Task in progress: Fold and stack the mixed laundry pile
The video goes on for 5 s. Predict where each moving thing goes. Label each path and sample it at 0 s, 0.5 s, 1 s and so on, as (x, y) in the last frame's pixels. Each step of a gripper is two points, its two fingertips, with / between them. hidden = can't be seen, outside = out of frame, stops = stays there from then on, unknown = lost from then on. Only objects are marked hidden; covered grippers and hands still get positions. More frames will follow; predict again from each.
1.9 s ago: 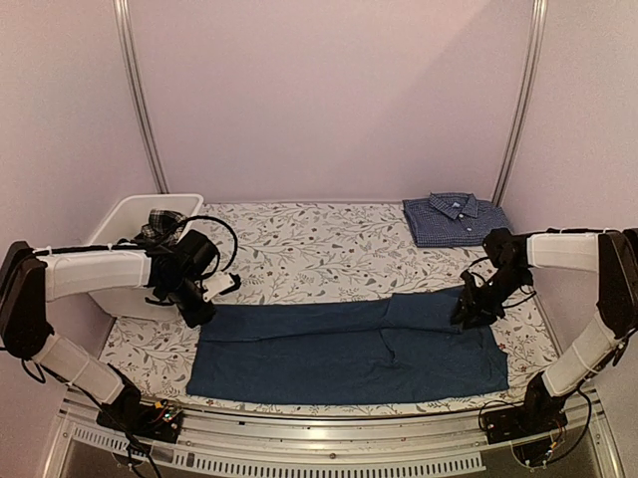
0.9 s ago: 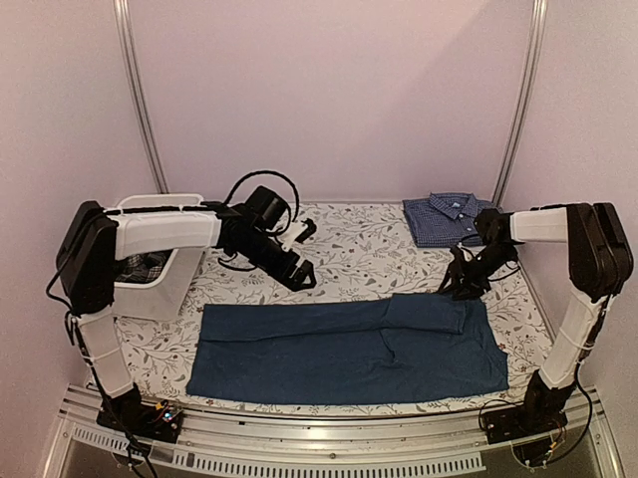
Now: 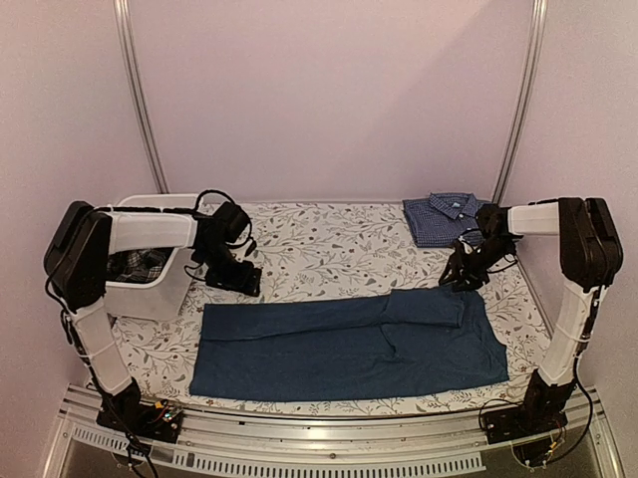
robot's left gripper: (232, 289)/(259, 295) (288, 263)/(311, 270) (292, 273)/(315, 282) (285, 292)/(308, 300) (366, 250)/(382, 249) (386, 298)/(400, 293) (399, 293)/(409, 288) (408, 287)/(412, 284) (401, 298)/(401, 298) (401, 328)/(401, 328) (383, 336)/(388, 351)
robot's right gripper: (441, 283)/(453, 289) (442, 276)/(457, 284) (440, 305)/(451, 311) (448, 333)/(456, 338) (452, 288)/(462, 297) (453, 303)/(462, 310) (454, 302)/(464, 310) (454, 296)/(456, 298) (458, 294)/(458, 294) (462, 332)/(462, 333) (459, 330)/(467, 338)

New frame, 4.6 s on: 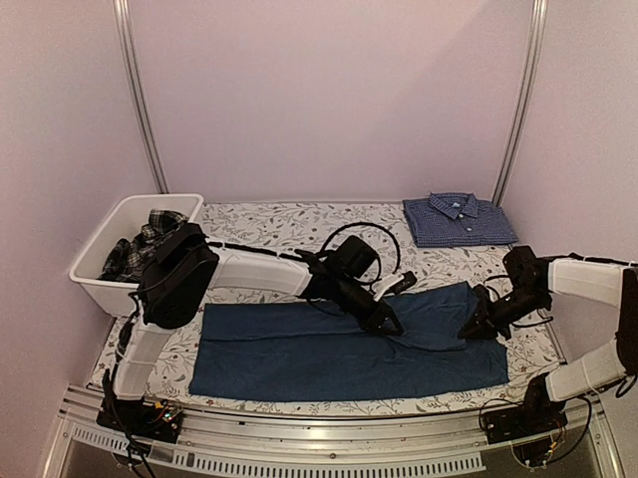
dark blue T-shirt: (356, 348) (356, 348) (356, 348) (359, 345) (361, 344) (359, 344) (317, 328) (295, 321) (291, 321) (292, 319) (298, 306)
robot's left gripper: (401, 333)/(401, 334) (382, 327)/(388, 342) (313, 292)/(331, 299) (273, 300)/(292, 301) (261, 287)/(287, 291) (290, 308)/(310, 318) (255, 310)/(277, 315) (225, 320)/(249, 321) (234, 292)/(260, 294) (232, 293)/(257, 296) (240, 307)/(266, 315)
robot's right gripper: (460, 336)/(460, 336) (458, 323)/(467, 331) (444, 297)/(455, 305) (451, 297)/(462, 305) (443, 254)/(453, 261) (436, 315)/(448, 321) (399, 285)/(410, 290) (350, 257)/(362, 260) (369, 245)/(383, 247) (384, 289)/(396, 290) (373, 242)/(383, 242)

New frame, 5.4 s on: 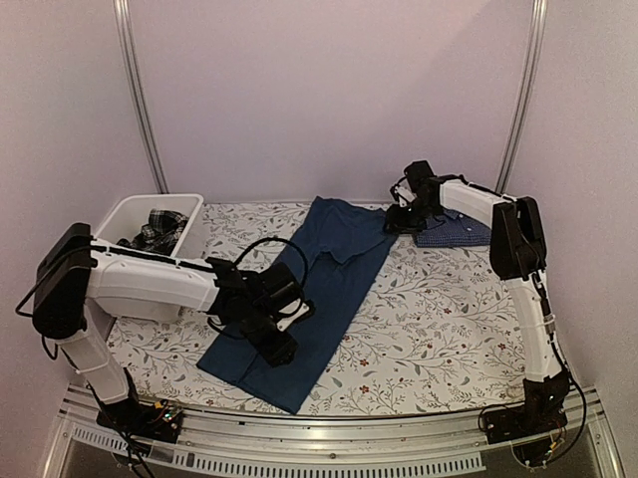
dark blue T-shirt: (307, 303) (319, 310) (336, 313) (339, 309) (344, 305) (348, 301) stops
robot's left gripper: (274, 344)/(290, 361) (322, 371)/(331, 389) (381, 352)/(393, 372) (296, 271)/(313, 276) (299, 288)/(314, 291) (298, 277)/(319, 280) (232, 193)/(267, 192) (246, 347)/(270, 351) (264, 399)/(282, 401) (281, 395)/(297, 397) (293, 395)/(297, 396)
robot's right gripper: (384, 232)/(398, 232) (389, 230)/(404, 232) (393, 239)/(408, 241) (366, 264)/(379, 265) (369, 268)/(379, 269) (378, 253)/(390, 255) (407, 158)/(436, 165) (411, 346)/(431, 357) (405, 391)/(422, 396) (396, 389)/(407, 393) (401, 394)/(402, 394)

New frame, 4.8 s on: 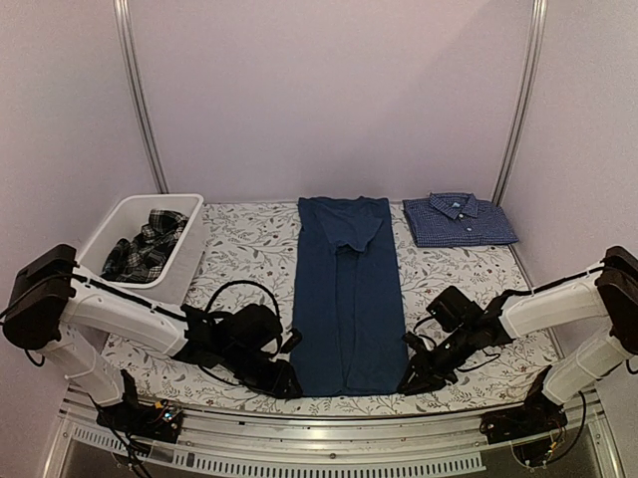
dark blue T-shirt: (348, 301) (347, 292) (347, 281) (347, 268) (347, 259) stops
robot's left gripper: (292, 394)/(301, 396) (292, 393)/(292, 393) (300, 336)/(300, 336) (300, 278)/(300, 278) (304, 258)/(304, 258) (306, 256)/(306, 256) (288, 253)/(306, 253) (317, 277)/(333, 277) (314, 312)/(328, 307) (285, 311)/(297, 307) (291, 308)/(299, 307)
robot's right gripper: (399, 392)/(405, 394) (398, 396)/(399, 396) (388, 338)/(389, 338) (390, 283)/(391, 283) (387, 261)/(387, 262) (387, 255)/(387, 255) (382, 245)/(398, 251) (360, 268)/(372, 275) (373, 303)/(381, 315) (400, 298)/(410, 306) (398, 304)/(406, 307)

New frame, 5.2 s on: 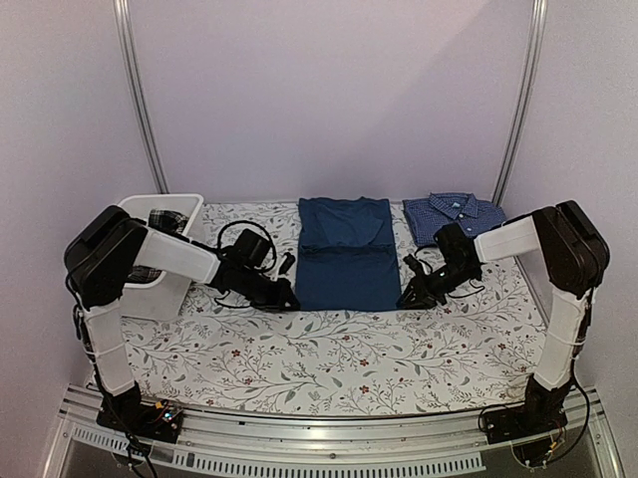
dark blue T-shirt: (347, 256) (346, 280) (345, 286) (344, 266) (343, 261) (343, 275) (343, 289) (344, 294) (345, 292) stops
robot's left gripper: (296, 308)/(299, 308) (294, 337)/(294, 337) (288, 331)/(288, 331) (286, 244)/(286, 244) (294, 233)/(294, 233) (295, 263)/(295, 263) (285, 269)/(285, 269) (285, 270)/(294, 266) (272, 246)/(283, 243) (322, 265)/(330, 261) (308, 253)/(315, 247)
robot's right gripper: (399, 307)/(402, 308) (405, 336)/(405, 337) (410, 323)/(410, 323) (405, 238)/(405, 239) (389, 234)/(390, 234) (388, 259)/(389, 259) (395, 269)/(396, 269) (393, 271)/(399, 273) (391, 231)/(402, 238) (352, 272)/(360, 281) (369, 251)/(374, 262)

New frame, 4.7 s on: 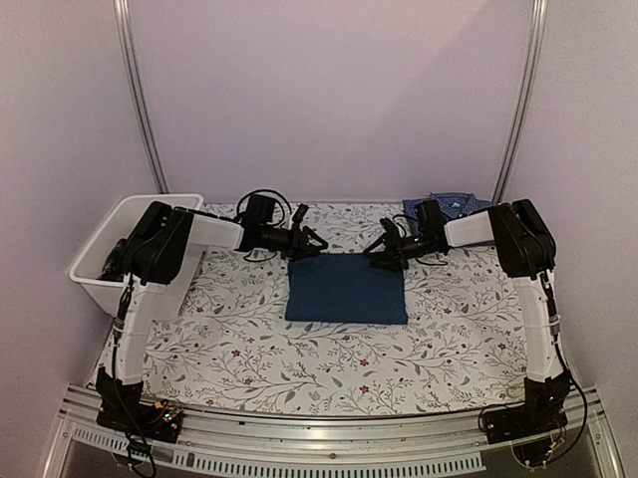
dark blue T-shirt: (347, 289) (347, 288) (348, 287) (350, 289) (350, 289) (350, 289) (352, 290) (354, 291) (356, 294) (358, 298) (358, 300)
robot's left gripper: (319, 251)/(326, 246) (298, 248)/(307, 242) (331, 302)/(340, 298) (304, 318)/(314, 315) (354, 261)/(368, 276) (398, 307)/(402, 321) (402, 321)/(404, 329) (409, 316)/(409, 316) (417, 305)/(417, 305) (409, 318)/(409, 318) (408, 320)/(408, 320)
robot's right gripper: (366, 255)/(371, 265) (372, 248)/(378, 260) (349, 305)/(355, 318) (373, 314)/(378, 327) (415, 280)/(421, 293) (417, 295)/(426, 309) (417, 303)/(428, 318) (411, 296)/(421, 319) (393, 295)/(400, 315) (391, 287)/(396, 304) (390, 286)/(393, 295)

